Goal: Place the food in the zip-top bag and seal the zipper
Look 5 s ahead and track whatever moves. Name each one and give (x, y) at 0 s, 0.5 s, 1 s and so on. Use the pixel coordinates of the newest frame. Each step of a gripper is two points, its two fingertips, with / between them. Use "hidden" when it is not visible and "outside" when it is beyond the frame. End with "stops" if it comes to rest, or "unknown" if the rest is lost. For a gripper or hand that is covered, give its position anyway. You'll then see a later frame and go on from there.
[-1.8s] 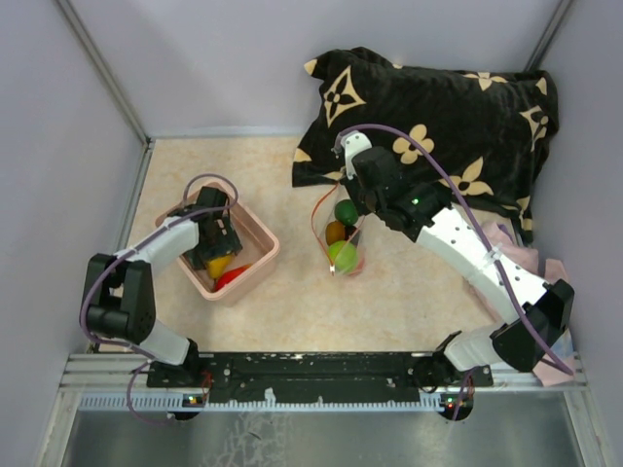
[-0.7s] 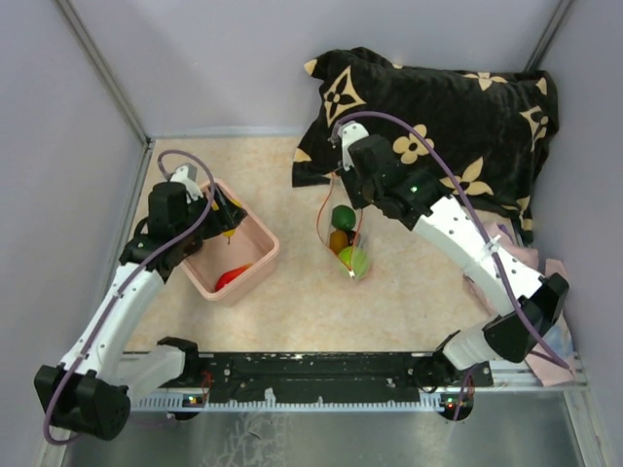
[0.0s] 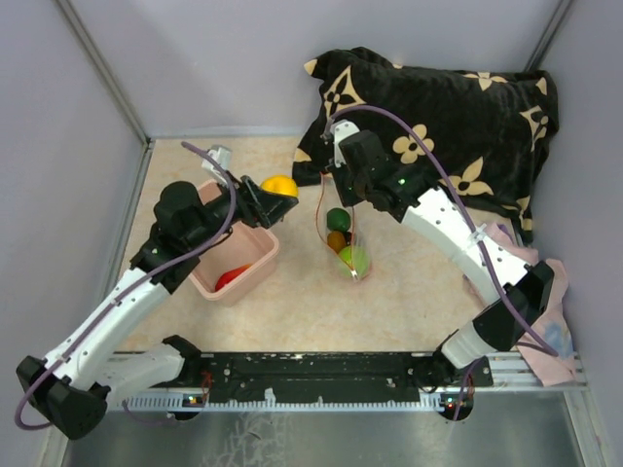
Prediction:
yellow pear: (278, 193) (299, 197) (315, 203) (319, 201) (324, 206) (328, 229) (336, 228) (344, 228) stops
light green apple: (353, 260) (351, 259) (347, 259) stops
robot's left gripper: (279, 193)/(296, 198) (319, 187)/(332, 193) (316, 205)/(332, 207) (318, 204)/(336, 204) (318, 206)/(341, 205) (307, 202)/(334, 200) (249, 214)/(281, 205) (202, 235)/(233, 220) (180, 239)/(209, 227) (181, 244)/(207, 233) (188, 243)/(211, 232)

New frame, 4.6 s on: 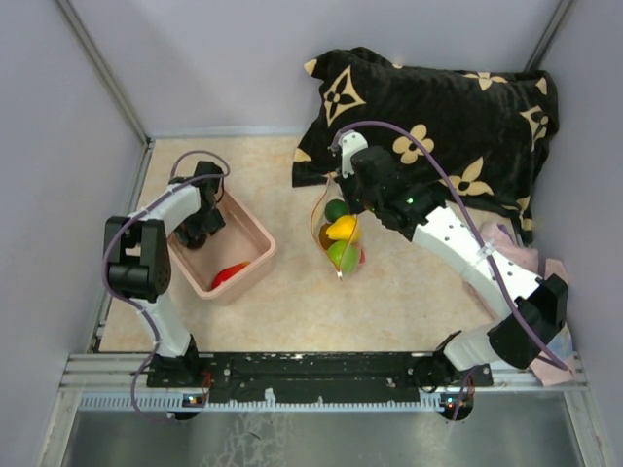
dark purple mangosteen: (194, 237) (196, 235) (198, 234) hidden hidden hidden (324, 199) (329, 202) (326, 226) (322, 231) (323, 232)
robot's left gripper: (184, 245)/(209, 234) (187, 244)/(211, 232) (189, 243)/(210, 232) (191, 237)/(211, 225) (214, 215)/(234, 207) (271, 202)/(289, 205) (318, 200)/(333, 215) (324, 199)/(339, 216) (318, 196)/(337, 214) (308, 192)/(332, 211) (264, 230)/(294, 236)

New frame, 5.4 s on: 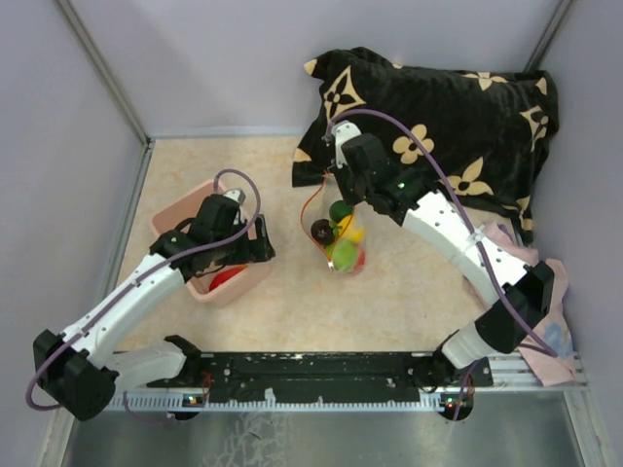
red-orange mango: (227, 278) (243, 269) (283, 228) (280, 237) (277, 257) (274, 269) (273, 268) (264, 259) (250, 246) stops
pink plastic bin: (211, 242) (228, 239) (245, 215) (243, 225) (238, 245) (236, 258) (237, 260) (237, 254) (231, 246) stops
robot's left gripper: (242, 256)/(273, 252) (259, 219)/(283, 206) (248, 178)/(267, 164) (255, 226)/(279, 221) (246, 269)/(272, 263) (246, 267)/(274, 260) (255, 259)/(283, 263) (250, 257)/(276, 259) (234, 245)/(259, 237) (232, 230)/(260, 232) (242, 233)/(267, 236)

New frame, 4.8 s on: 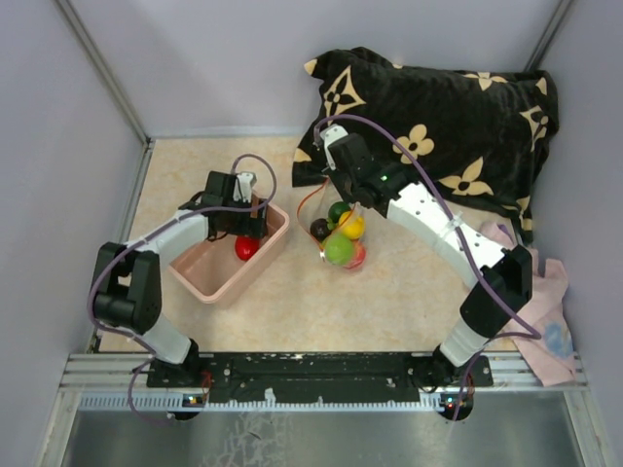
red-orange mango: (248, 243) (249, 239) (243, 236) (235, 224) (267, 218) (307, 213) (324, 213) (325, 223) (321, 230) stops
robot's left gripper: (240, 228)/(266, 232) (245, 230)/(266, 232) (240, 226)/(259, 227) (231, 213)/(251, 212) (264, 204)/(281, 204) (309, 196)/(323, 198) (322, 194)/(339, 198) (317, 202)/(337, 204) (312, 196)/(340, 200) (288, 215)/(316, 217) (299, 220)/(300, 220)
robot's right gripper: (349, 187)/(349, 187) (350, 186)/(350, 186) (350, 179)/(350, 179) (344, 178)/(344, 178) (339, 181)/(339, 181) (337, 183)/(337, 183) (339, 183)/(339, 183) (336, 185)/(336, 185) stops

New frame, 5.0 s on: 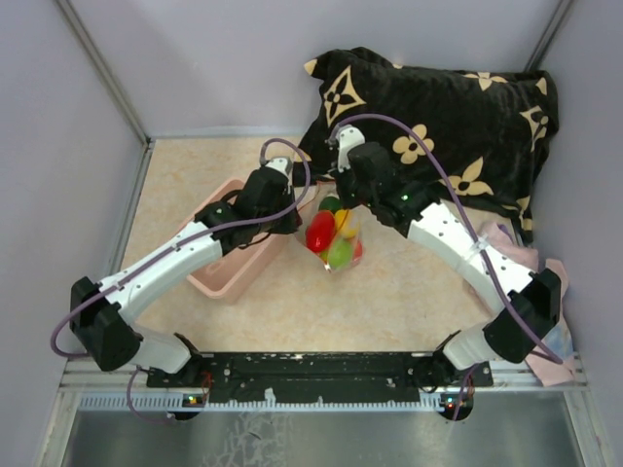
yellow pear: (345, 225) (335, 231) (326, 236) (328, 234) (331, 232) (331, 230) (330, 229) (332, 231) stops
dark purple mangosteen: hidden hidden (302, 240) (304, 242) (307, 244) (309, 245) (310, 246) (313, 249) (315, 252) (318, 254) (320, 258)
red-orange mango: (320, 231) (321, 228) (322, 225) (321, 221) (320, 218) (314, 215) (310, 216) (310, 219) (311, 222) (312, 226) (312, 230)
light green apple: (339, 252) (329, 255) (318, 258) (324, 255) (329, 253) (332, 251) (334, 250) (338, 254) (340, 256) (343, 257) (346, 258)
pinkish red peach: (350, 250) (334, 259) (317, 268) (322, 266) (327, 265) (331, 265) (335, 266) (341, 270) (343, 272) (345, 273) (348, 273)
robot's left gripper: (298, 221)/(300, 221) (308, 216)/(308, 216) (305, 213)/(305, 213) (307, 212)/(307, 212) (305, 211)/(305, 211) (300, 218)/(300, 218) (300, 216)/(300, 216) (280, 200)/(292, 197) (288, 194)/(309, 191) (293, 199)/(300, 199) (280, 195)/(288, 194)
robot's right gripper: (338, 189)/(338, 189) (335, 188)/(353, 179) (352, 250)/(370, 235) (332, 273)/(345, 257) (346, 247)/(347, 246) (347, 248)/(349, 246) (346, 244)/(347, 244) (350, 240)/(350, 239) (351, 244)/(351, 243) (351, 245)/(351, 245) (355, 246)/(355, 246)

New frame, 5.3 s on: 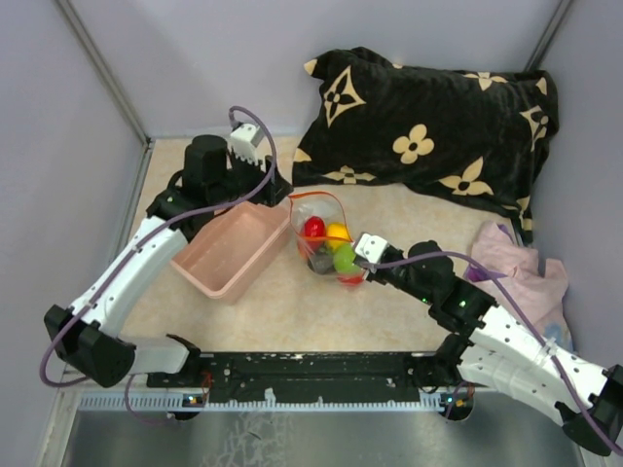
yellow pear: (336, 235) (336, 236) (336, 237) (336, 239) (336, 239) (336, 241) (336, 243) (335, 246) (333, 250) (327, 250) (322, 249)
dark purple mangosteen: (322, 260) (322, 261) (320, 262) (321, 264) (322, 264) (322, 266) (322, 268) (326, 270) (329, 273) (324, 274) (320, 272)
red-orange mango: (312, 233) (313, 235) (310, 239) (310, 242) (311, 243) (311, 246) (311, 249) (312, 253) (311, 258) (305, 260) (301, 259)
clear zip-top bag with orange zipper: (326, 237) (327, 239) (326, 240) (327, 240) (328, 241) (328, 243) (329, 246) (331, 251) (331, 259) (326, 261) (321, 260)
pinkish red peach: (350, 273) (351, 275) (351, 276) (351, 276) (352, 276) (353, 277) (354, 278) (358, 279) (360, 281) (355, 280) (350, 277)
robot's left gripper: (274, 180)/(293, 188) (322, 210)/(327, 241) (354, 223)/(346, 253) (358, 247)/(353, 259) (353, 251)/(352, 253) (348, 247)/(347, 248) (346, 246)/(346, 247) (345, 243)/(344, 245) (339, 237)/(338, 239) (323, 231)/(323, 232) (327, 236)/(326, 238)
robot's right gripper: (355, 249)/(356, 249) (356, 248)/(356, 247) (353, 250)/(354, 250) (353, 250)/(353, 250) (354, 250)/(354, 250) (355, 252)/(355, 251) (344, 251)/(348, 241) (350, 243)/(350, 242) (369, 243)/(369, 243) (378, 246)/(379, 244) (341, 250)/(347, 230)

